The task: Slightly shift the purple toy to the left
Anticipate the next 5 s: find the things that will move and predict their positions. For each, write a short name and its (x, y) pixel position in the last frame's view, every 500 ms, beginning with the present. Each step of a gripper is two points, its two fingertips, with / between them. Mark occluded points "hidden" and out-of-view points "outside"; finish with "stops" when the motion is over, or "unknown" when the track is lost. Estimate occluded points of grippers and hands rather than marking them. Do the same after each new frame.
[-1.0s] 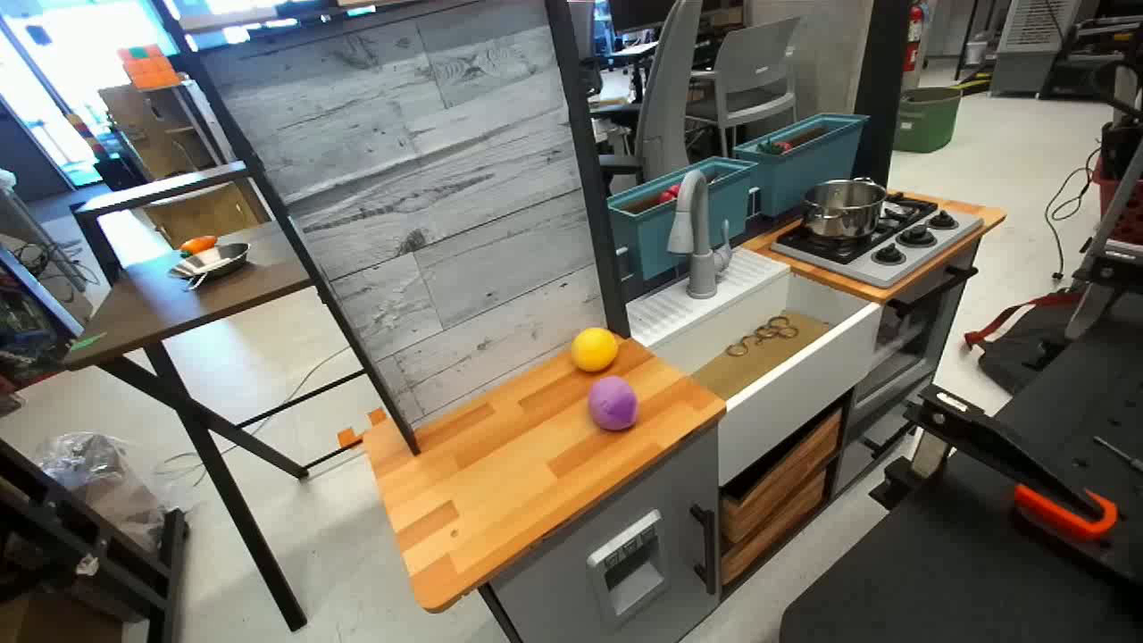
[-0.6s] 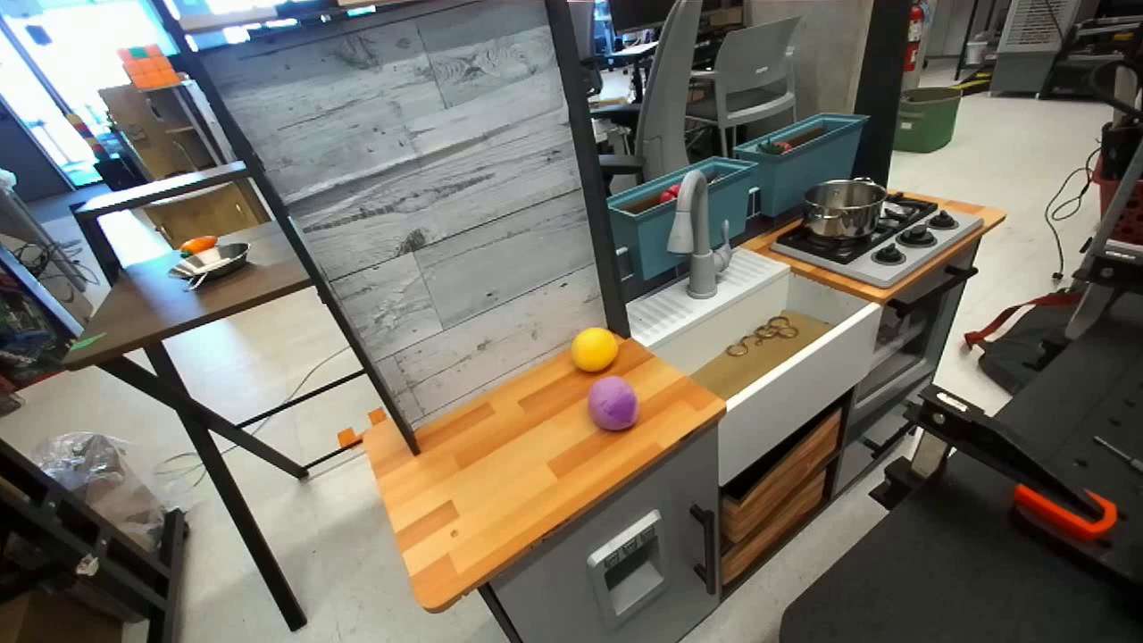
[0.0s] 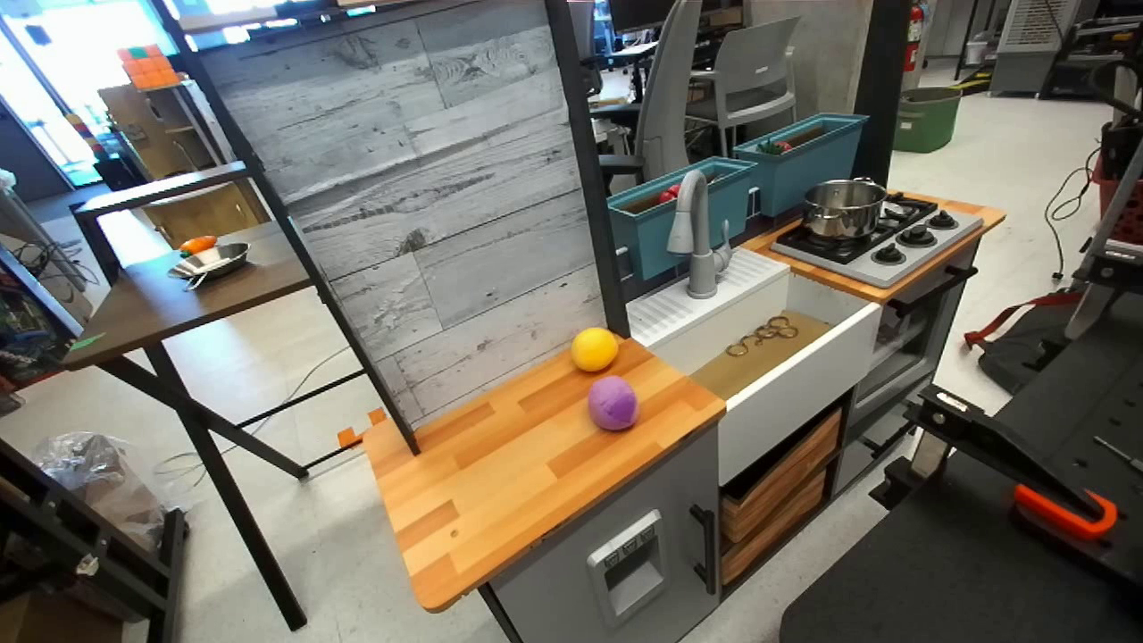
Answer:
purple plush ball: (613, 404) (613, 404) (613, 404) (613, 404) (613, 404) (613, 404) (613, 404) (613, 404) (613, 404) (599, 404) (577, 404)
gripper: outside outside (1137, 34)/(1044, 108) (867, 225)/(784, 298) (792, 270)/(722, 322) (701, 346)/(627, 384) (683, 366)/(615, 400) (654, 370)/(589, 399) (655, 395)/(592, 421) (636, 412)/(594, 428) (607, 420)/(600, 423)

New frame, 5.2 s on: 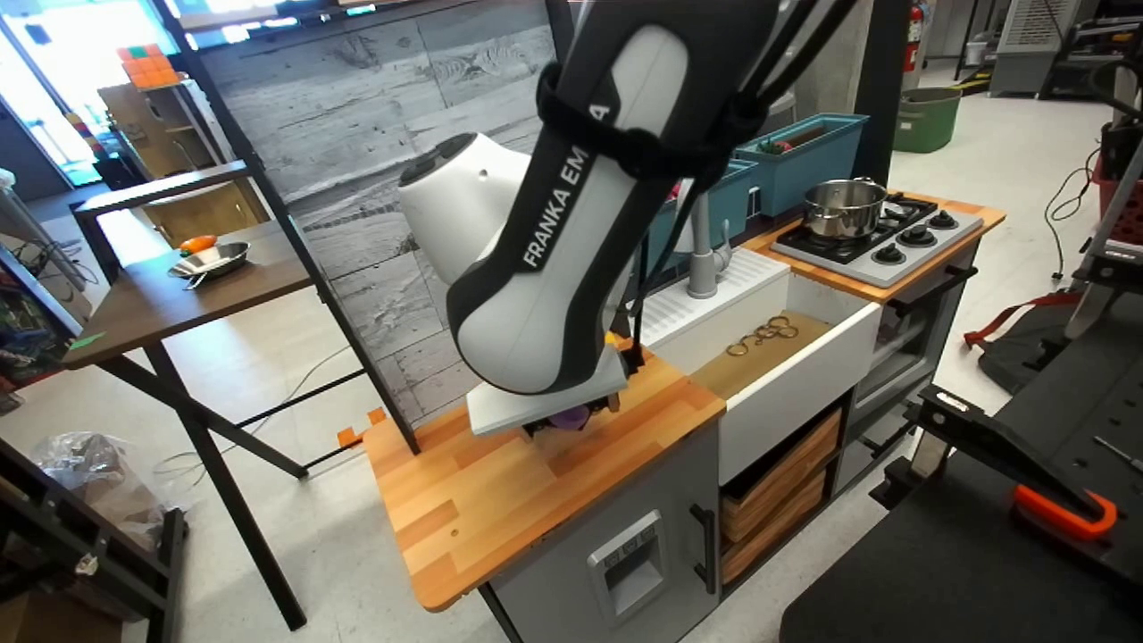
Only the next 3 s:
purple plush ball: (568, 404) (551, 438) (534, 472) stops
gripper: (582, 428)/(580, 429) (532, 469)/(532, 469) (550, 503)/(549, 503) (567, 479)/(527, 496) (579, 451)/(509, 490) (574, 416)/(494, 468) (574, 313)/(477, 365)

